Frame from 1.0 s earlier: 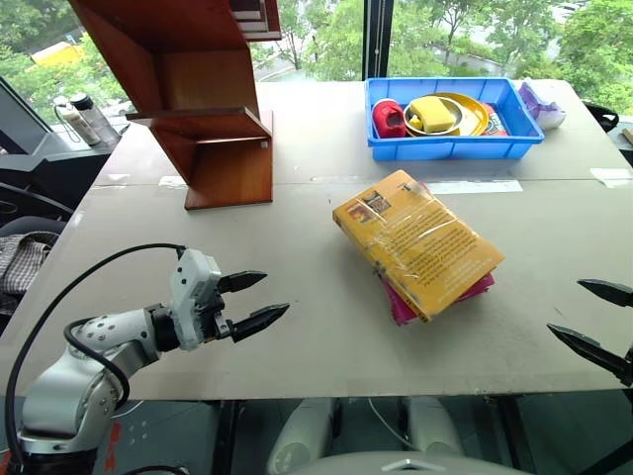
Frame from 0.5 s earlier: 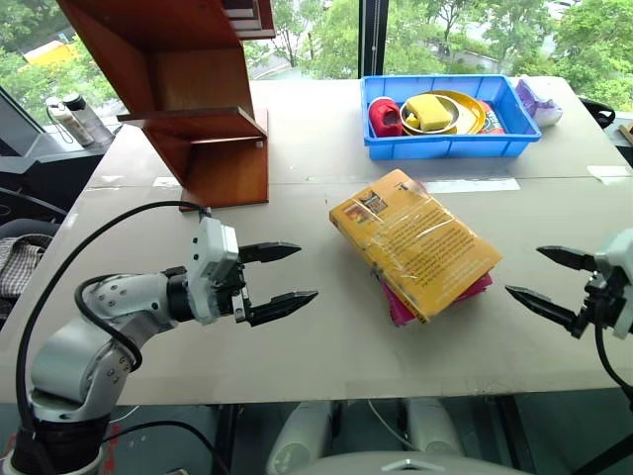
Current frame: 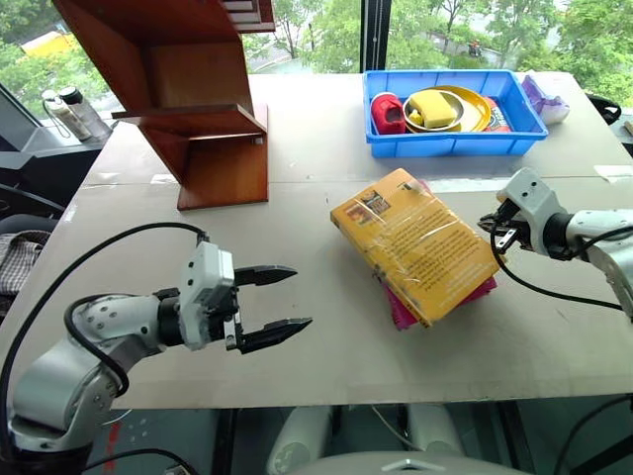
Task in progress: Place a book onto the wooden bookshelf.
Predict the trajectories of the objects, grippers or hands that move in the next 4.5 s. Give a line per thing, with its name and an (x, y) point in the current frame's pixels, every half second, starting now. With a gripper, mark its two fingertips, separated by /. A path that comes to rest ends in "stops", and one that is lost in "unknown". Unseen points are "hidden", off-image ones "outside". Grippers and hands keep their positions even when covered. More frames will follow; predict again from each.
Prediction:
yellow book: (416, 243) (398, 257) (398, 257) (398, 257) (379, 213) (347, 139) (309, 46) (192, 55) (190, 95) (196, 95)
left gripper: (298, 272)/(313, 320) (293, 279)/(309, 326) (303, 283)/(314, 293) (338, 273)/(344, 269) (337, 236)/(344, 231) (309, 179)/(319, 180) (259, 84)/(268, 94) (172, 52)/(176, 87) (189, 77)/(197, 119) (217, 77)/(249, 126)
right gripper: (480, 219)/(478, 225) (441, 227)/(443, 233) (519, 240)/(500, 287) (539, 231)/(519, 292) (528, 216)/(510, 278) (515, 193)/(496, 254) (516, 154)/(492, 215) (504, 133)/(476, 194) (499, 130)/(471, 194) (515, 134)/(488, 193)

